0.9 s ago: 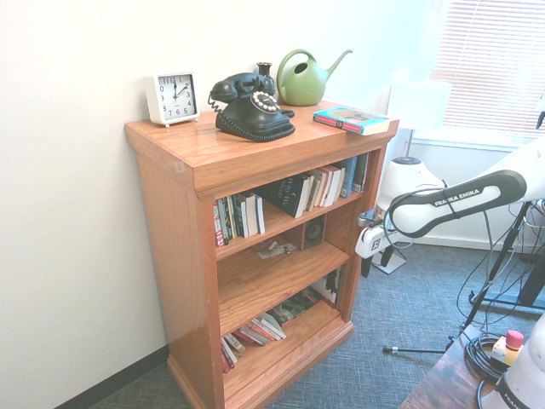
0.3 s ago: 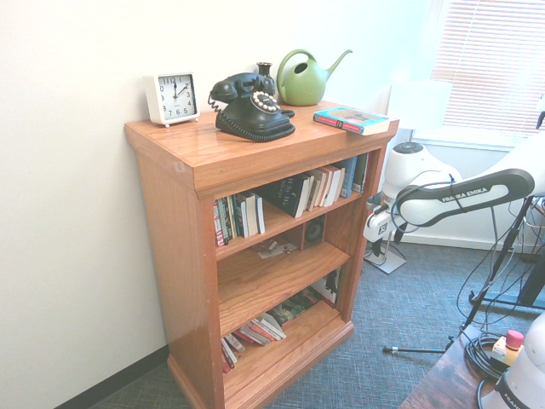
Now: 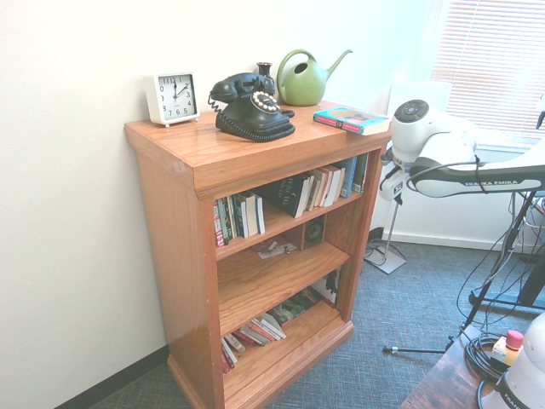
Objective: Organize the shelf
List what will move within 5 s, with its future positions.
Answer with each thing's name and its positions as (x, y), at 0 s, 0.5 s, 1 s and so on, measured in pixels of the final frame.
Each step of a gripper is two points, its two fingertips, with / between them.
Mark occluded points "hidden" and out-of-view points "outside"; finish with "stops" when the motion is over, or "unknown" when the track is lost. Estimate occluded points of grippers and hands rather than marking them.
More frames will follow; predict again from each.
robot gripper: (401, 204)/(415, 191) (398, 176)/(408, 157) (389, 155)/(394, 131) (380, 146)/(383, 120) (374, 141)/(376, 116) (369, 138)/(371, 113) (367, 137)/(370, 113) (368, 135)/(370, 115) (369, 133)/(370, 120) (369, 132)/(370, 122) (376, 124)/(379, 115)

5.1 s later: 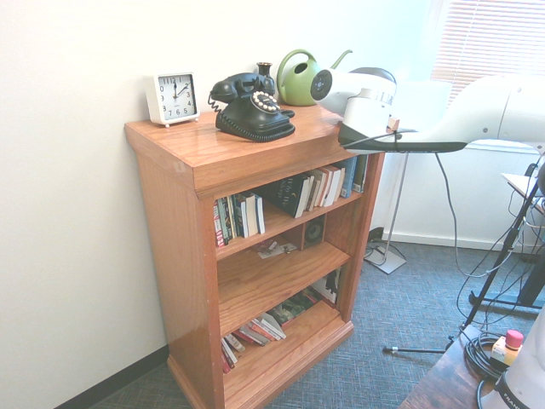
teal and red book: hidden (386, 118) (382, 163) (364, 185) (344, 198) (324, 209) (311, 211) (298, 213) (287, 213) (281, 210) (273, 205)
robot gripper: (379, 120)/(382, 112) (393, 136)/(399, 131) (395, 189)/(401, 185) (379, 212)/(385, 208) (361, 225)/(367, 221) (343, 236)/(349, 232) (328, 237)/(334, 234) (313, 239)/(319, 235) (301, 238)/(307, 235) (294, 235)/(300, 232) (283, 227)/(290, 223)

